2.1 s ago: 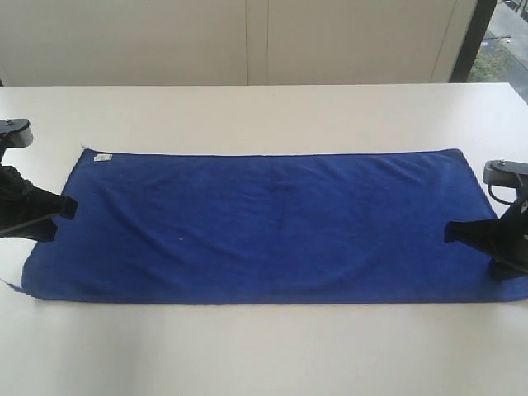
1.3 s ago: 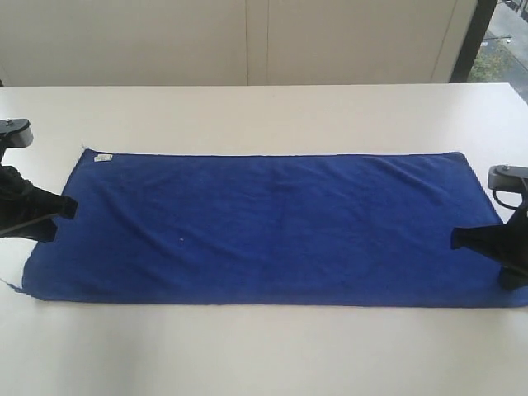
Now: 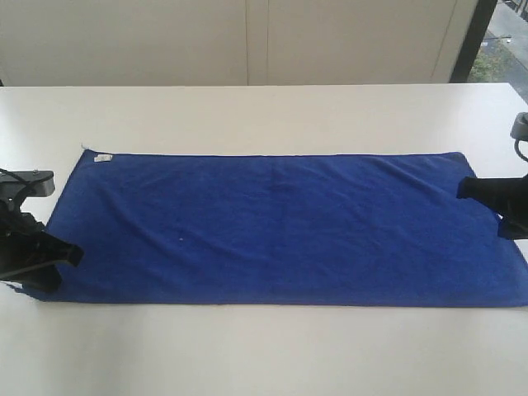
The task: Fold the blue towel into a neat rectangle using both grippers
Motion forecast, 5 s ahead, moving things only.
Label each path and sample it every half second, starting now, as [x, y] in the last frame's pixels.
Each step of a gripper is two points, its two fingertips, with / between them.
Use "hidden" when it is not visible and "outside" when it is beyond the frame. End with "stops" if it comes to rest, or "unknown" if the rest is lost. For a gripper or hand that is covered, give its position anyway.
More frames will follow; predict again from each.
robot's left gripper: [51, 288]/[54, 287] [46, 295]/[49, 295] [38, 267]/[41, 268] outside outside stops
robot's right gripper: [505, 232]/[505, 232] [504, 232]/[504, 232] [504, 231]/[504, 231] [494, 231]/[494, 231] [497, 200]/[498, 200] [510, 203]/[510, 203] [494, 196]/[494, 196] [489, 212]/[510, 210] [476, 215]/[509, 212] [466, 220]/[499, 221] [466, 220]/[484, 221]

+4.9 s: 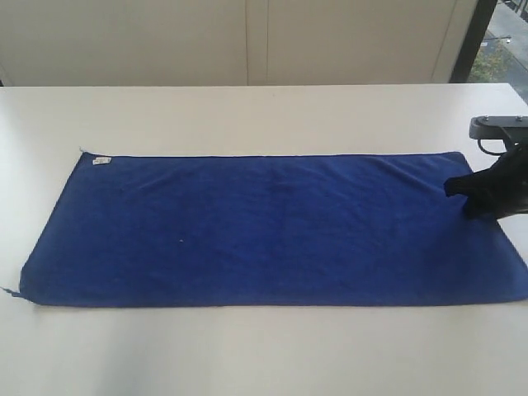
blue towel: [274, 231] [300, 231] [338, 228] [311, 221] [268, 222] [241, 228] [240, 228] [239, 228] [239, 228] [239, 228] [270, 224]
robot's right gripper: [462, 219]/[489, 220] [513, 214]/[515, 215] outside [504, 88]/[505, 88] [301, 95]/[302, 95] [149, 195]/[150, 195] [139, 212]/[140, 212] [122, 210]/[150, 199] [184, 160]/[200, 153] [288, 153]/[288, 153] [325, 165]/[325, 165]

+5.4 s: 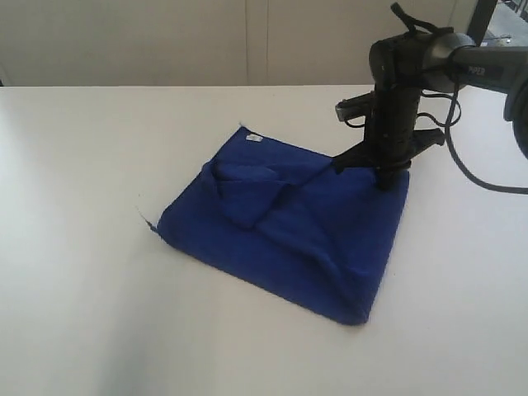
blue towel: [294, 222] [297, 233] [301, 243] [303, 250] [297, 239] [292, 229] [290, 224] stops
robot's right gripper: [382, 194]/[382, 194] [418, 247]/[418, 247] [398, 269]/[398, 269] [279, 205]/[279, 205] [224, 238]/[224, 238] [220, 212]/[220, 211] [222, 190]/[222, 190] [264, 147]/[264, 147] [359, 232]/[359, 232] [401, 285]/[401, 285] [415, 270]/[415, 270]

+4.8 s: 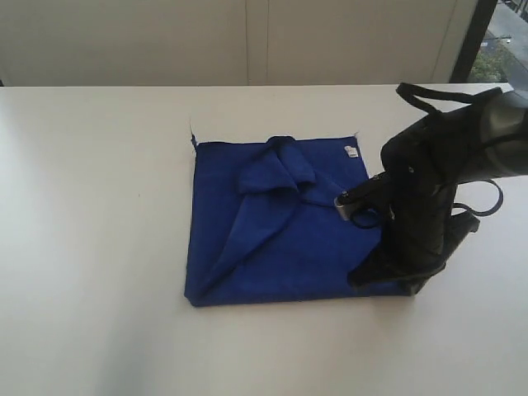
robot's left gripper: outside outside outside outside [125, 204]/[127, 204] [225, 155]/[227, 154] [233, 182]/[241, 178] [234, 181]/[254, 169] [241, 190]/[254, 182] [250, 192]/[253, 190] [252, 175]/[255, 174]
robot's right gripper: [412, 291]/[412, 291] [404, 219]/[404, 218] [400, 218]/[400, 218] [392, 210]/[393, 210] [368, 176]/[368, 176] [338, 159]/[338, 159] [316, 167]/[322, 169] [303, 166]/[317, 172] [304, 176]/[310, 179] [310, 174]/[311, 174] [315, 160]/[315, 160]

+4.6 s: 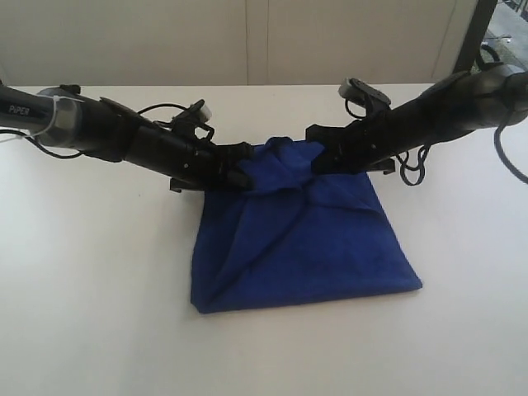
blue towel: [295, 227] [295, 226] [295, 226] [295, 223] [298, 212] [303, 200] [309, 215] [322, 233] [313, 244] [311, 243] [281, 254]
robot's left gripper: [251, 187]/[254, 186] [251, 176]/[254, 175] [236, 181]/[259, 171] [240, 175]/[242, 174] [219, 141]/[221, 142] [203, 134]/[205, 134] [190, 174]/[192, 176] [182, 212]/[184, 215] [152, 194]/[154, 198] [182, 172]/[185, 175] [176, 127]/[179, 130]
robot's right gripper: [312, 170]/[312, 170] [315, 161]/[315, 161] [315, 161]/[315, 161] [320, 165]/[321, 165] [365, 96]/[365, 96] [399, 81]/[399, 81] [442, 115]/[442, 114] [515, 115]/[515, 115] [488, 122]/[488, 122] [443, 114]/[444, 114] [430, 99]/[430, 99]

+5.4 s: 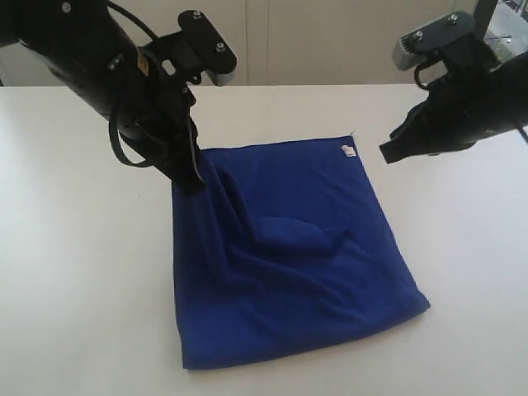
blue towel: [286, 257] [286, 257] [286, 257] [286, 257] [286, 257] [286, 257] [287, 257] [302, 229] [312, 211] [308, 203] [302, 191]
robot's left gripper: [191, 152]/[193, 155] [195, 179]/[197, 182] [198, 180]/[200, 183] [199, 180]/[202, 183] [200, 179]/[202, 182] [201, 179]/[203, 181] [199, 180]/[202, 182] [199, 141]/[202, 144] [194, 112]/[197, 114] [177, 105]/[180, 107] [167, 78]/[171, 80]
robot's right gripper: [397, 137]/[398, 137] [309, 216]/[325, 211] [294, 236]/[311, 234] [276, 231]/[291, 228] [278, 226]/[294, 225] [288, 215]/[289, 215] [311, 174]/[311, 174] [363, 107]/[364, 106] [398, 70]/[399, 69] [386, 76]/[387, 75] [386, 64]/[387, 64]

